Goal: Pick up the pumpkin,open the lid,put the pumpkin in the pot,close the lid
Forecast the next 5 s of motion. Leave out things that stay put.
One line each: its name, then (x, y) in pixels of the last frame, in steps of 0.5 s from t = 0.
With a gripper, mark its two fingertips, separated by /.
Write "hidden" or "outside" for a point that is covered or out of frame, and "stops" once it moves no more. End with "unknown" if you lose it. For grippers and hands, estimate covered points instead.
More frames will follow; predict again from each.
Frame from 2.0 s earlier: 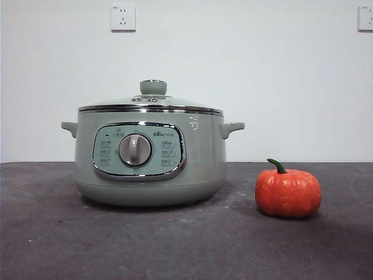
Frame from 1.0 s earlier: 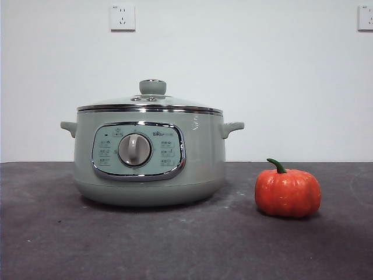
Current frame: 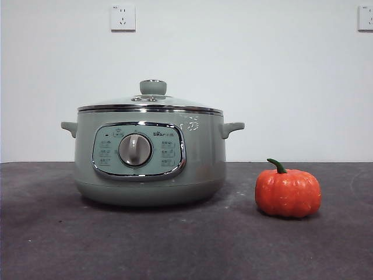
orange pumpkin: (288, 192) (288, 192) (288, 192) (288, 192) (288, 192) (292, 170) (312, 59) (326, 24) (329, 26) (329, 26) (310, 26)
glass lid with green knob: (151, 100) (151, 100) (151, 100) (151, 100) (151, 100) (151, 100) (151, 100) (151, 100) (151, 100) (151, 99) (129, 43)
left gripper: outside outside outside outside outside outside (104, 34)/(138, 7) (136, 81)/(171, 69) (141, 95)/(174, 90) (144, 93)/(169, 90) (121, 29)/(147, 26)
right gripper: outside outside outside (264, 137)/(314, 146) (258, 187)/(309, 185) (265, 167)/(314, 165) (286, 50)/(343, 57) (299, 9)/(359, 21) (302, 11)/(361, 23) (302, 11)/(361, 23) (285, 12)/(343, 25)

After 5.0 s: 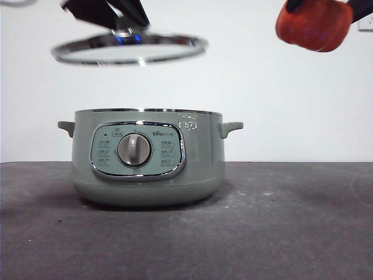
orange pumpkin: (314, 24) (204, 59) (154, 121) hidden hidden hidden hidden hidden hidden hidden hidden
glass lid with green knob: (129, 43) hidden hidden hidden (80, 0) (115, 42) (134, 79) (146, 93) (149, 94) (149, 99) (149, 99)
left gripper: (121, 29)/(147, 26) outside outside outside outside (109, 24)/(137, 24) (128, 66)/(154, 64) (139, 82)/(165, 80) (140, 85)/(167, 83) (140, 93)/(167, 91) (140, 92)/(167, 89)
right gripper: (289, 11)/(347, 23) (184, 47)/(229, 63) (131, 121)/(171, 122) (129, 145)/(176, 148) outside outside outside outside outside outside outside

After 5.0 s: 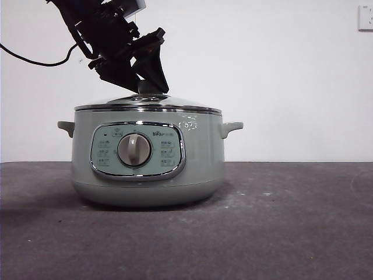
left gripper: (140, 93)/(167, 91) (124, 61)/(160, 47) outside outside outside outside outside outside outside outside outside

